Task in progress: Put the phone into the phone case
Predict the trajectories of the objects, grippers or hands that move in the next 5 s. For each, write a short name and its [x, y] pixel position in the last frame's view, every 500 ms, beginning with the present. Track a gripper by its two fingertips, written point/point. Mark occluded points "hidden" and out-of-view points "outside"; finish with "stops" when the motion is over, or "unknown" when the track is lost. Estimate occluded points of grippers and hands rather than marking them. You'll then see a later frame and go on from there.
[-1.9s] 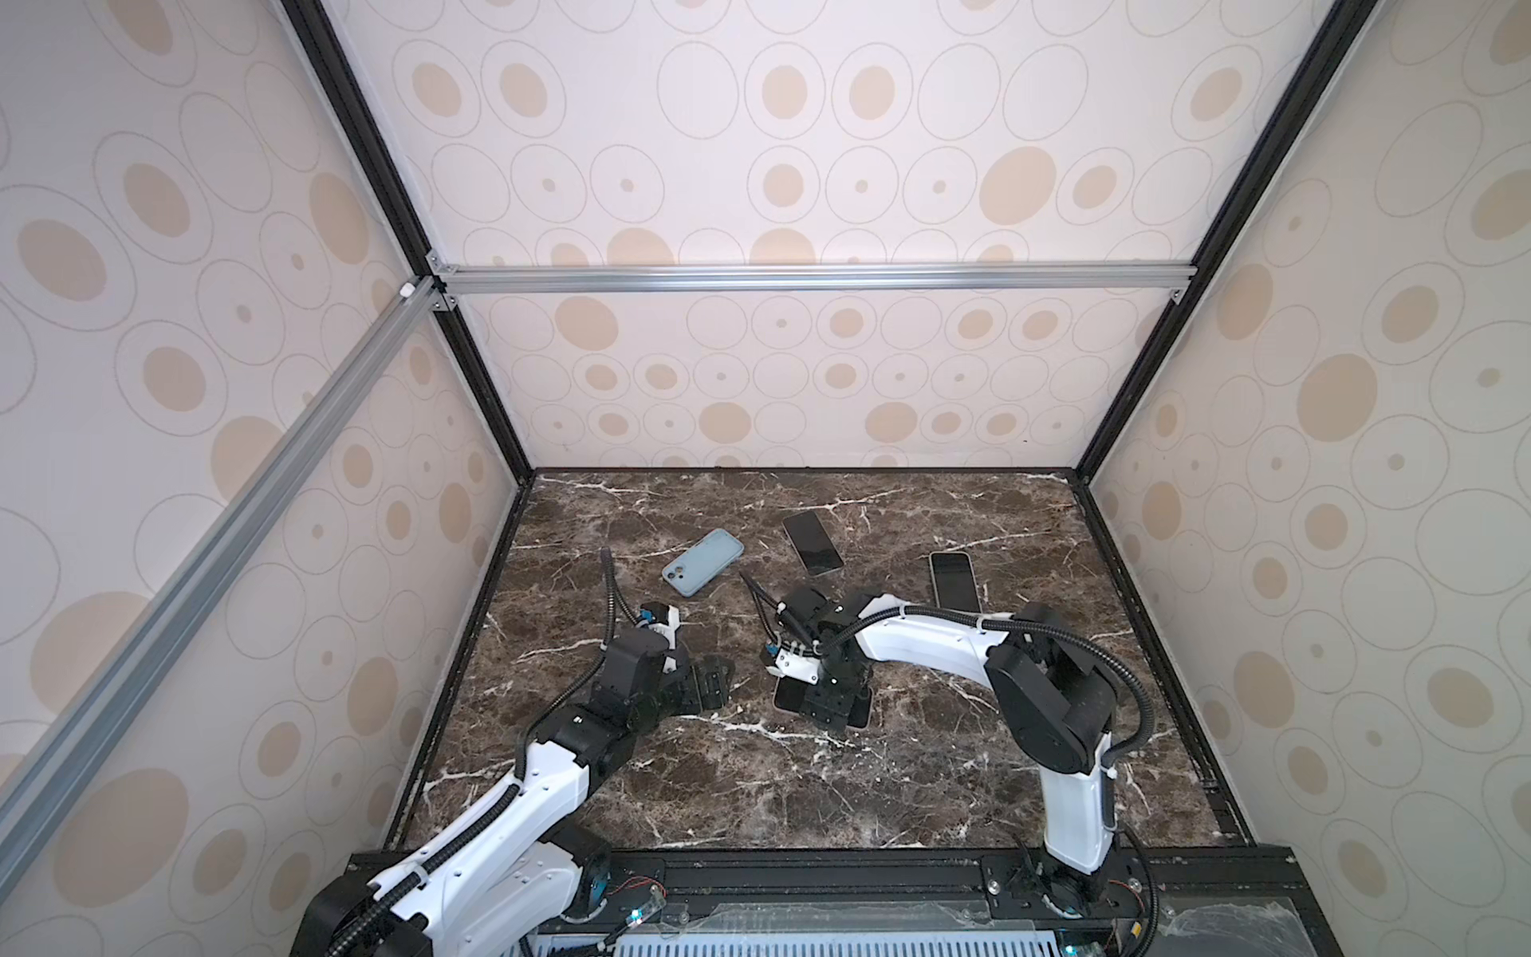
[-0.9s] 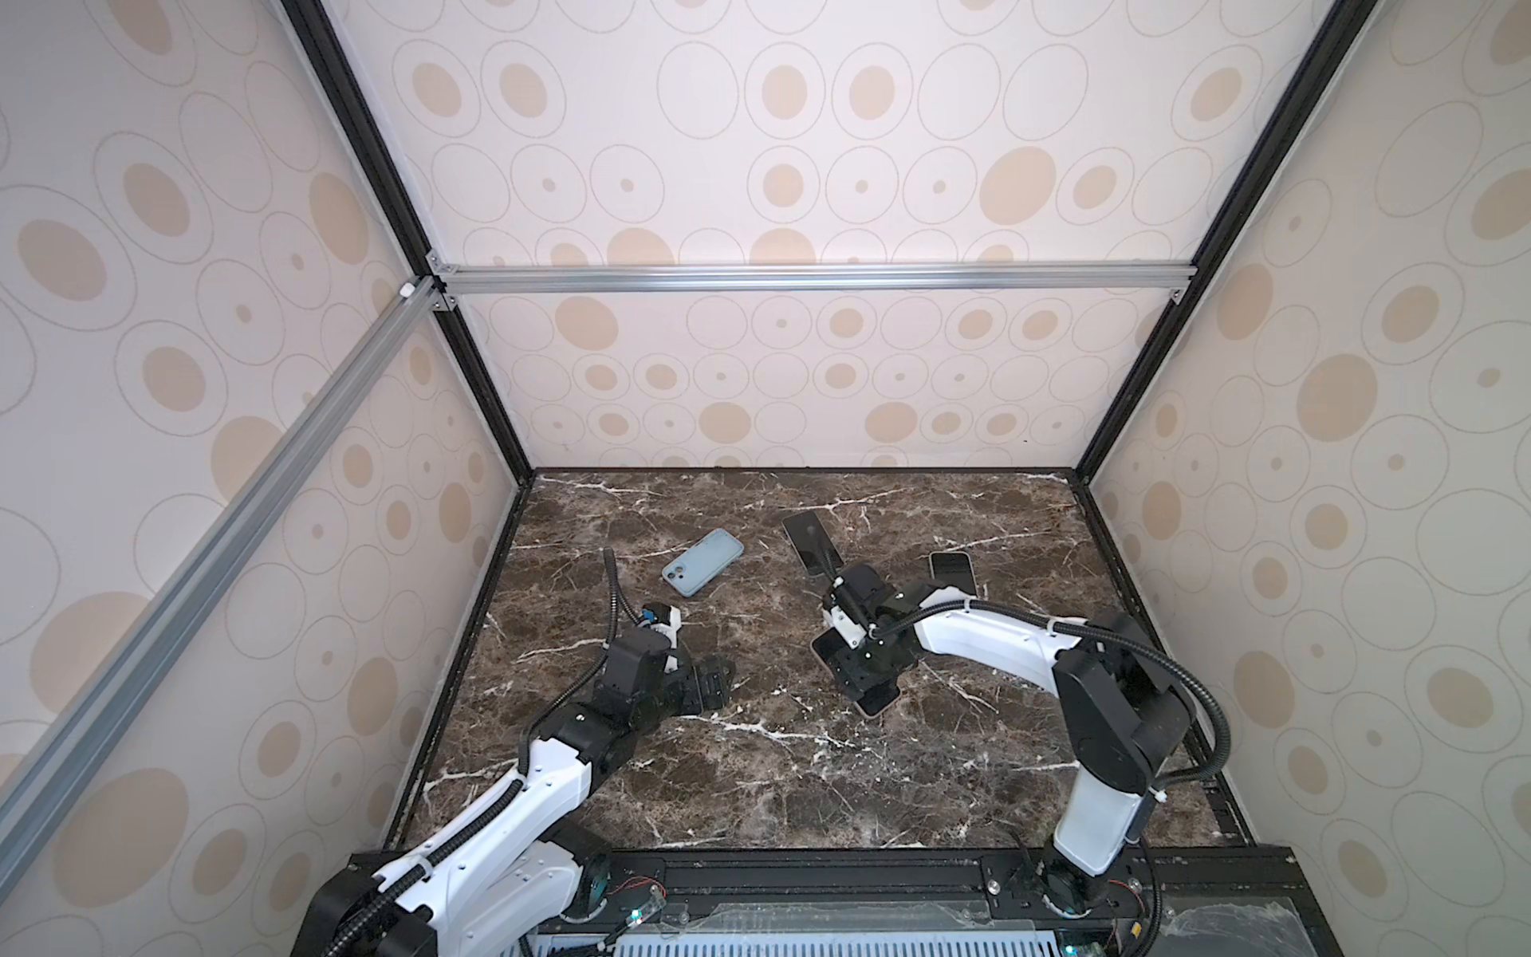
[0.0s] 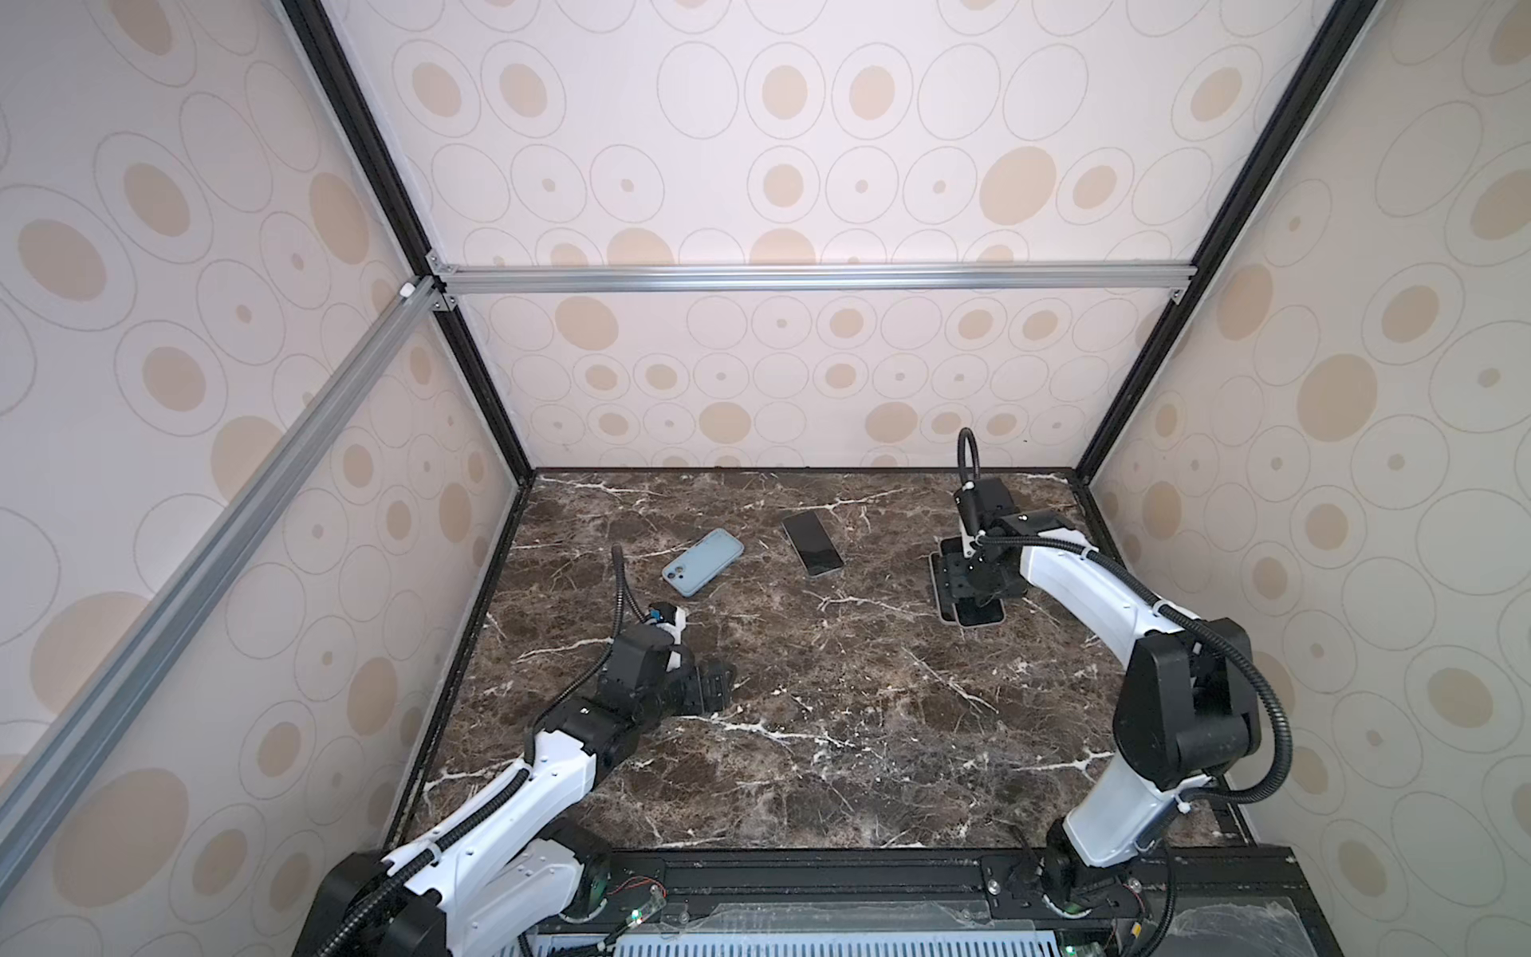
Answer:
phone in black case: [971, 581] [1002, 579] stops
robot's left gripper: [680, 676]/[733, 669] [673, 668]/[728, 662] [669, 668]/[724, 662] [664, 664]/[720, 658] [663, 664]/[719, 658] [663, 665]/[719, 659] [664, 666]/[720, 660] [665, 666]/[721, 660] [667, 659]/[723, 650] [669, 629]/[721, 616] [662, 623]/[705, 606]
robot's right gripper: [950, 590]/[993, 586] [982, 578]/[1024, 578] [990, 590]/[1031, 589] [986, 591]/[1026, 590] [984, 595]/[1024, 595] [986, 594]/[1025, 594] [983, 594]/[1026, 594] [982, 594]/[1028, 595] [991, 569]/[1039, 572] [928, 589]/[970, 587] [890, 644]/[928, 633]

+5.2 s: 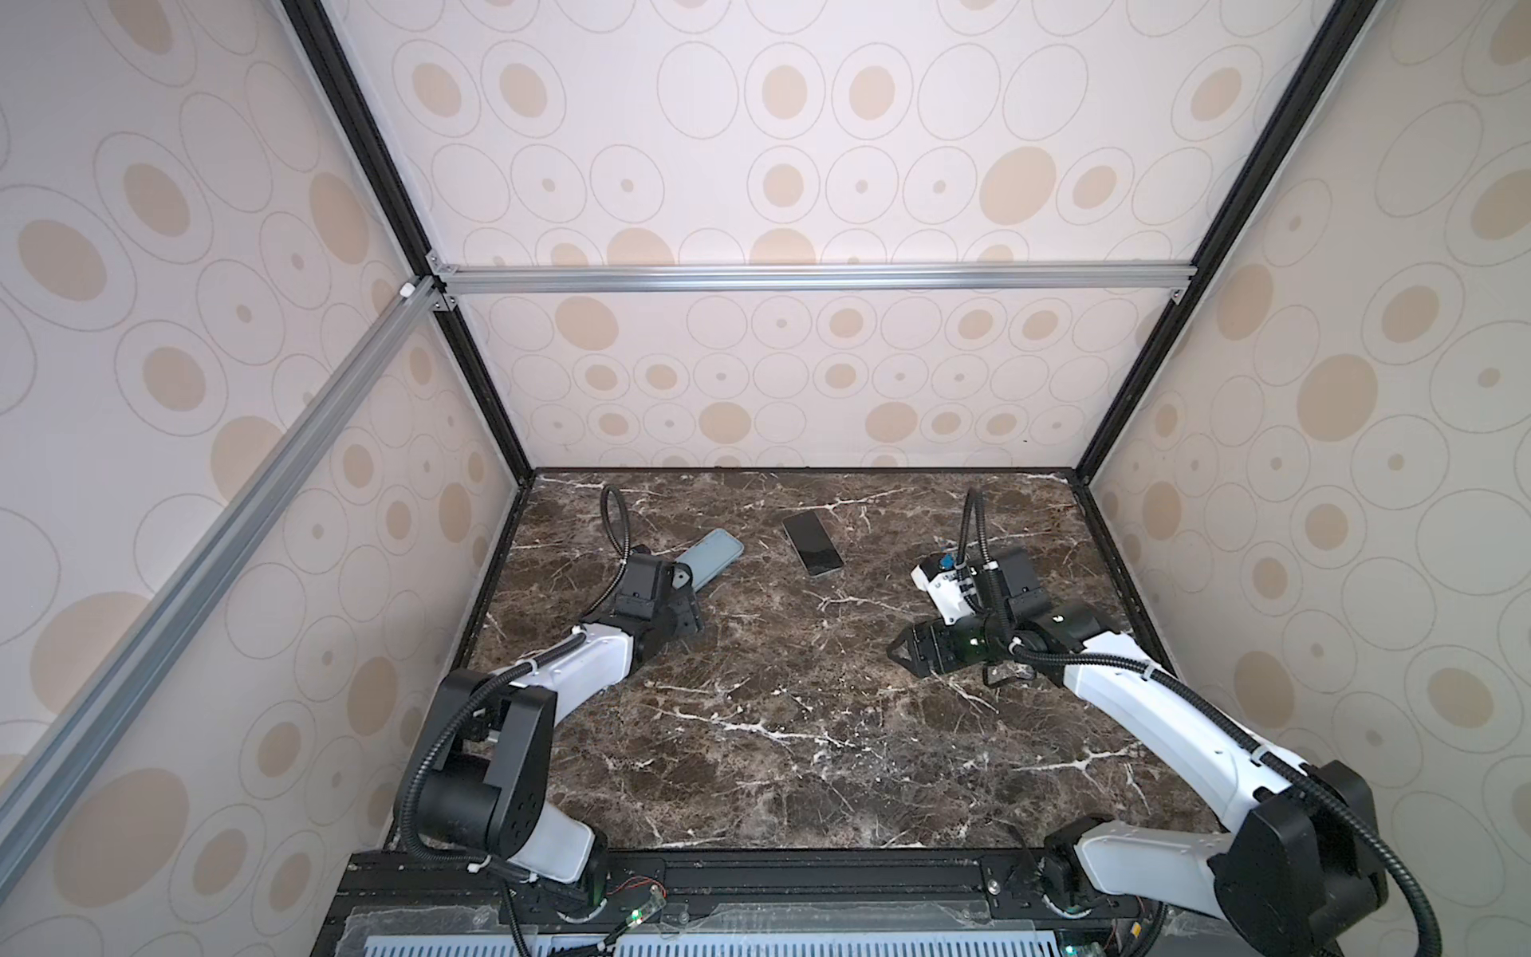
light blue phone case: [703, 562] [703, 562] [706, 564] [720, 574] [720, 592] [722, 616] [749, 651] [773, 678] [793, 693] stops
robot's left gripper: [659, 619]/[695, 604] [663, 598]/[686, 587] [667, 595]/[685, 587] [680, 587]/[680, 587] [679, 609]/[680, 609] [680, 632]/[680, 632] [703, 648]/[703, 648] [731, 691]/[731, 691] [747, 706]/[747, 706] [752, 705]/[757, 705] [745, 710]/[769, 706]

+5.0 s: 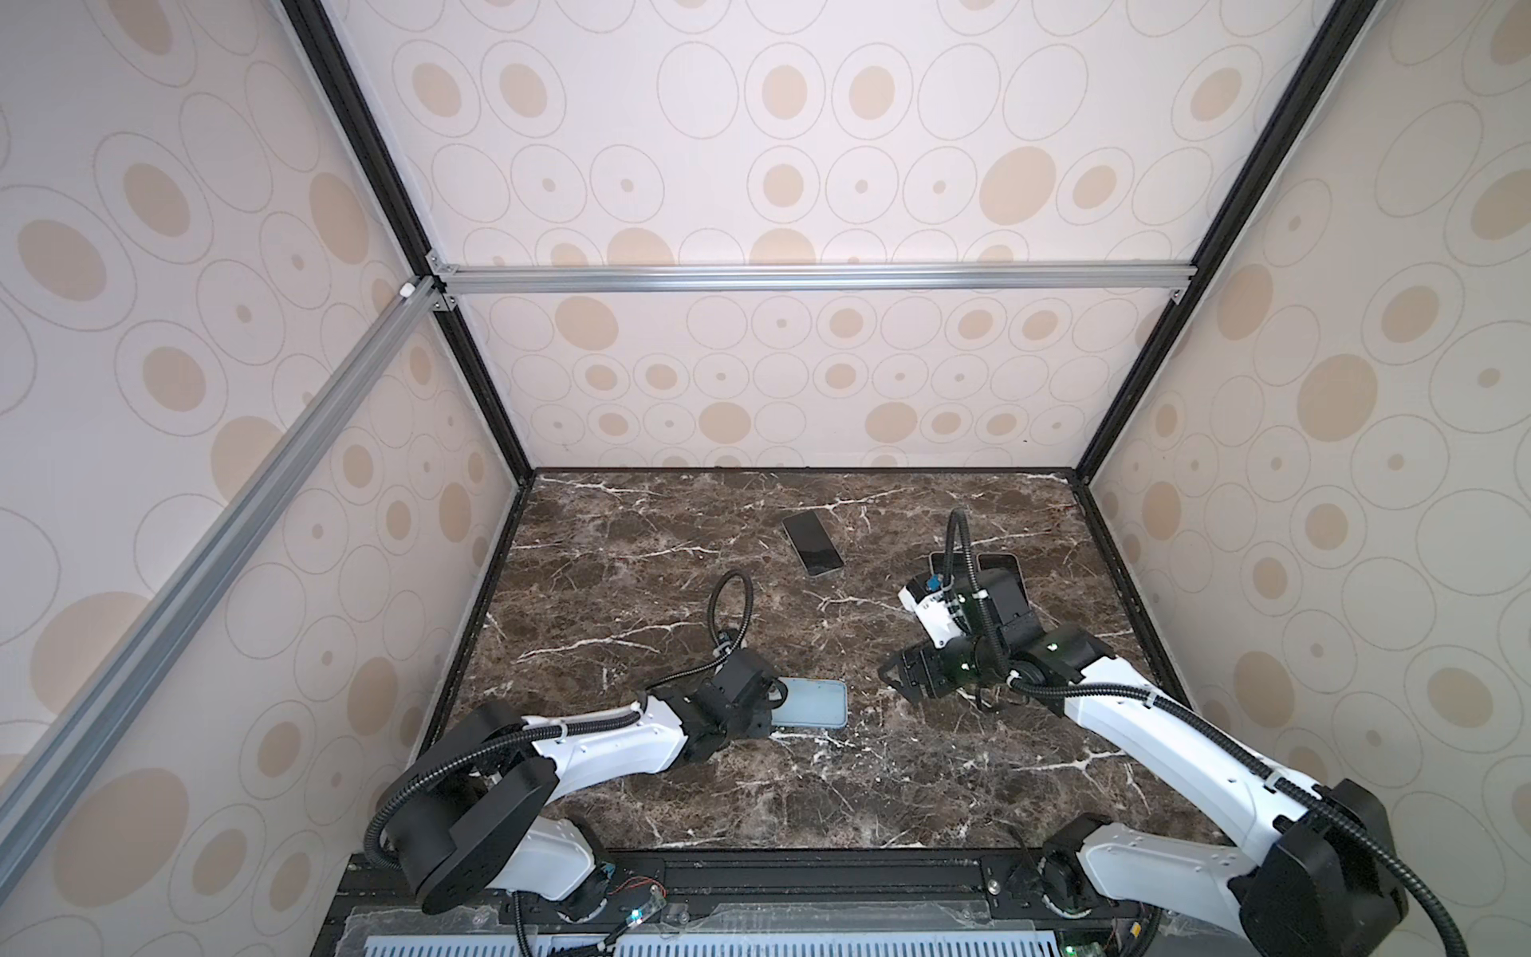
bare black phone: [813, 543] [813, 543] [813, 543] [813, 543] [813, 543] [813, 543] [813, 543] [813, 543] [815, 544] [846, 580] [888, 633]
robot's left gripper: [744, 710]/[769, 707] [766, 709]/[791, 708] [769, 719]/[801, 717] [730, 688]/[787, 688] [698, 676]/[757, 675] [684, 683]/[743, 681] [681, 685]/[740, 683] [674, 687]/[734, 684] [674, 688]/[733, 685] [681, 686]/[740, 684] [689, 684]/[746, 682]
robot's right gripper: [882, 673]/[920, 655] [883, 673]/[922, 656] [881, 674]/[921, 659] [871, 645]/[921, 627] [829, 588]/[876, 572] [804, 565]/[848, 549] [798, 568]/[841, 552] [800, 569]/[841, 554] [810, 570]/[841, 558] [842, 604]/[874, 590] [884, 666]/[919, 654]

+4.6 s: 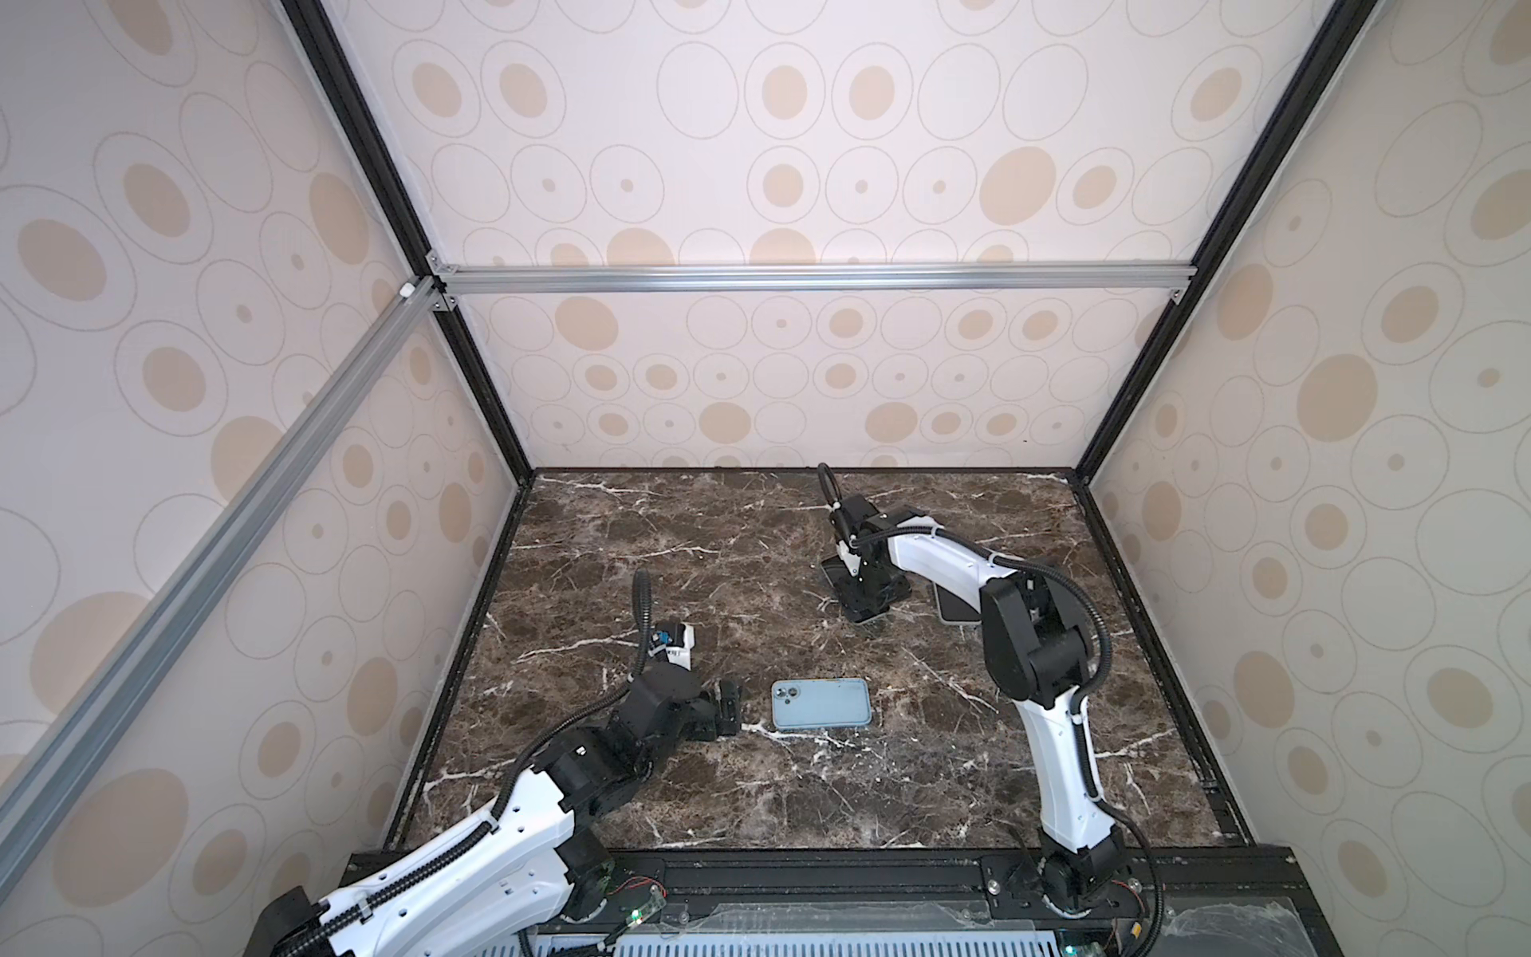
bare black phone: [854, 589] [897, 644] [903, 658] [904, 662] [904, 663] [900, 663] [899, 663] [901, 661] [894, 645] [891, 640] [880, 639]
robot's left gripper: [683, 685]/[741, 683] [691, 684]/[749, 683] [707, 679]/[764, 679] [706, 673]/[763, 673] [703, 670]/[761, 670] [703, 670]/[760, 669] [703, 672]/[760, 671] [719, 676]/[774, 677] [762, 659]/[803, 664] [805, 645]/[828, 647] [823, 632]/[836, 633]
robot's right gripper: [850, 615]/[883, 601] [890, 677]/[926, 666] [896, 694]/[934, 684] [888, 688]/[934, 675] [879, 676]/[922, 664] [880, 676]/[923, 662] [883, 674]/[921, 662] [886, 672]/[921, 662] [881, 661]/[915, 648] [878, 659]/[909, 640] [868, 675]/[898, 650]

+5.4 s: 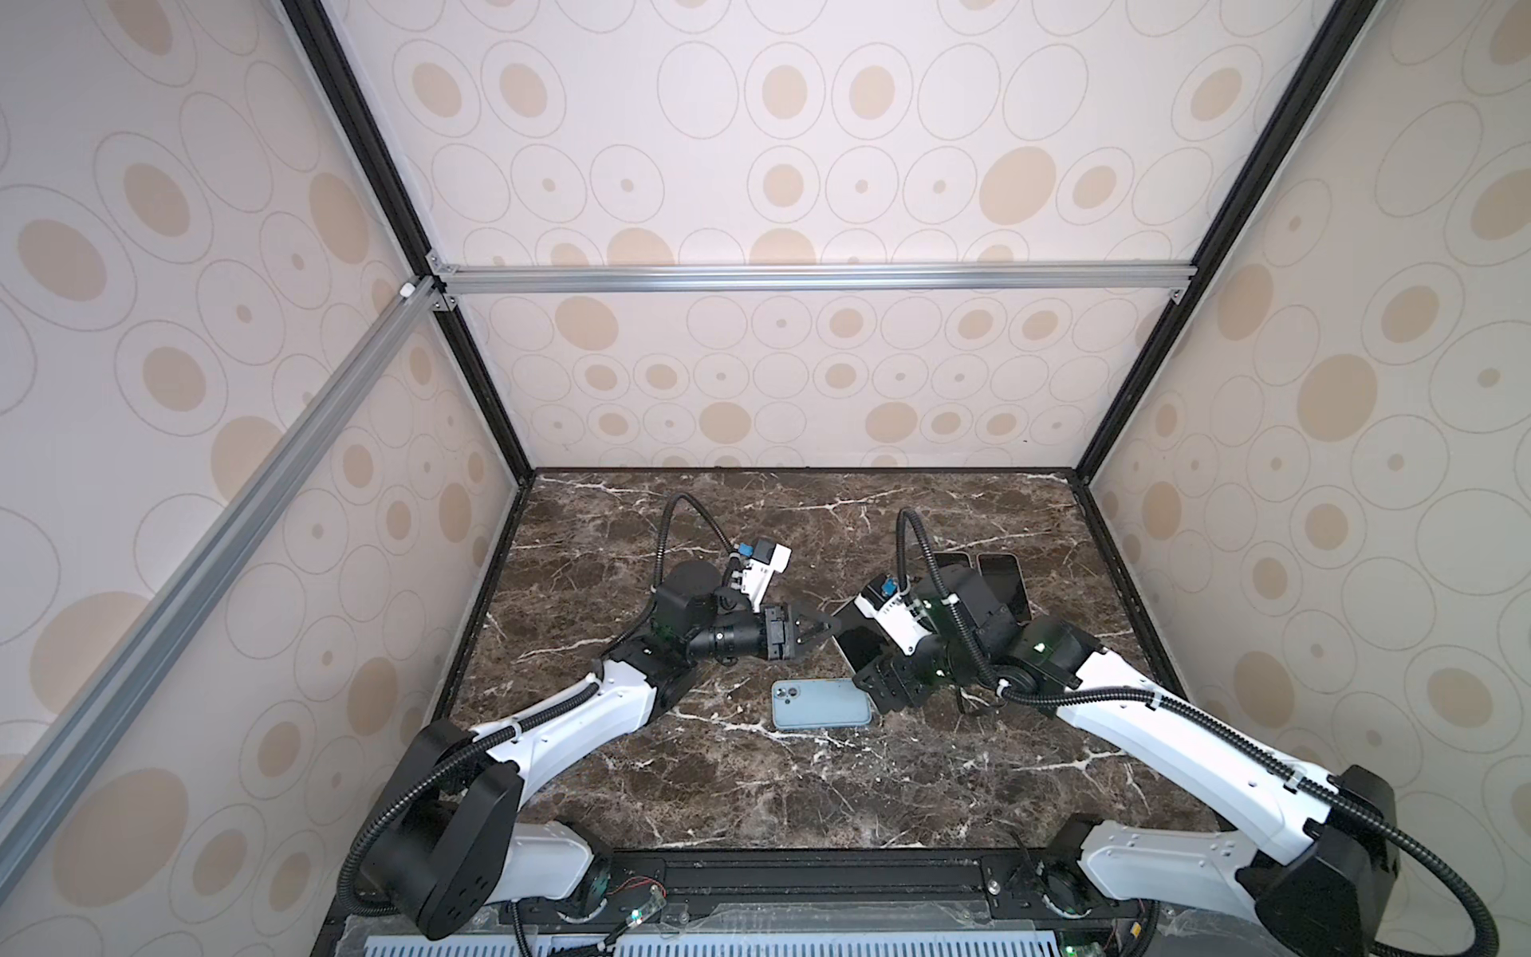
bare black phone: [868, 639] [860, 641] [859, 641] [854, 640] [847, 639] [820, 601] [808, 585] [793, 570] [784, 569] stops
robot's left gripper: [825, 627]/[837, 626] [826, 631]/[834, 630] [829, 631]/[831, 631] [828, 635]/[829, 634] [816, 624]/[818, 624] [787, 590]/[788, 590] [761, 584]/[762, 584] [750, 573]/[751, 573] [741, 574]/[741, 574] [733, 577]/[733, 577] [728, 577]/[729, 576]
robot's right gripper: [859, 678]/[887, 649] [850, 677]/[878, 646] [852, 680]/[880, 649] [849, 686]/[886, 644] [850, 683]/[892, 642] [847, 663]/[881, 647] [829, 622]/[846, 621] [824, 605]/[831, 605] [820, 593]/[824, 593] [816, 586]/[819, 586] [815, 583]/[816, 583]

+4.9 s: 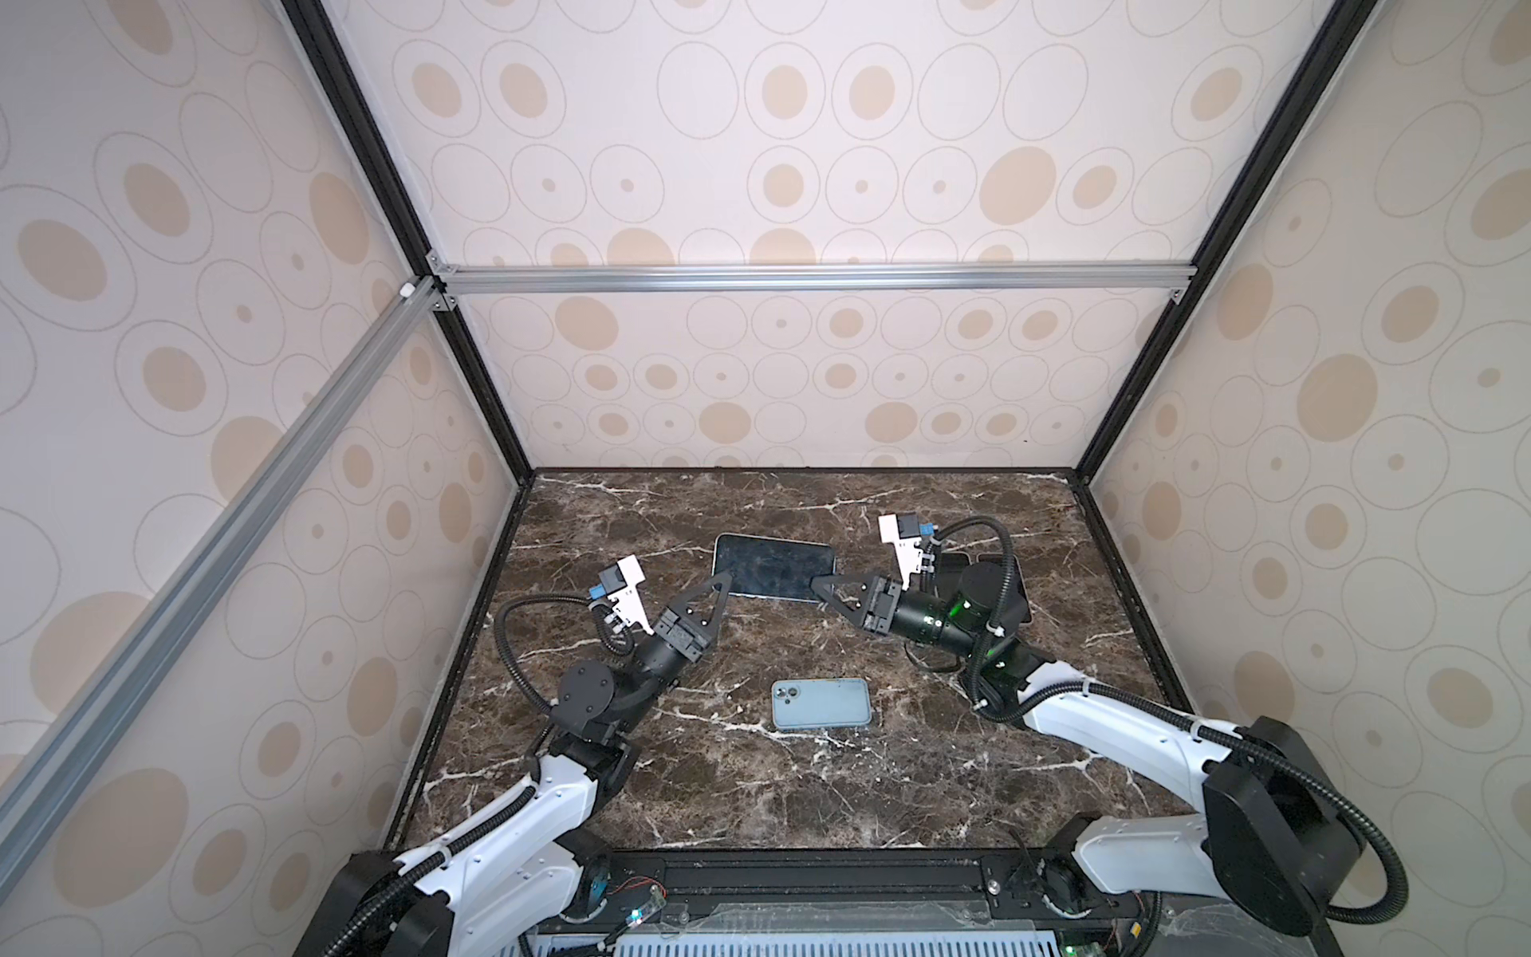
bare black phone: [773, 569] [770, 562] [768, 564] [775, 569] [792, 566] [830, 580] [833, 634] [829, 670] [830, 691] stops
robot's left gripper: [729, 577]/[729, 577] [725, 574]/[725, 573] [725, 577]/[725, 576] [730, 584]/[730, 581] [736, 601]/[741, 590] [732, 629]/[749, 617] [736, 670]/[761, 658] [747, 701]/[770, 692] [760, 715]/[777, 710] stops
robot's right gripper: [814, 585]/[816, 584] [811, 577]/[811, 577] [811, 577]/[811, 577] [814, 581]/[814, 581] [826, 578]/[827, 578] [859, 583]/[861, 583] [860, 636]/[862, 636] [857, 669]/[859, 670] [856, 683]/[858, 684] stops

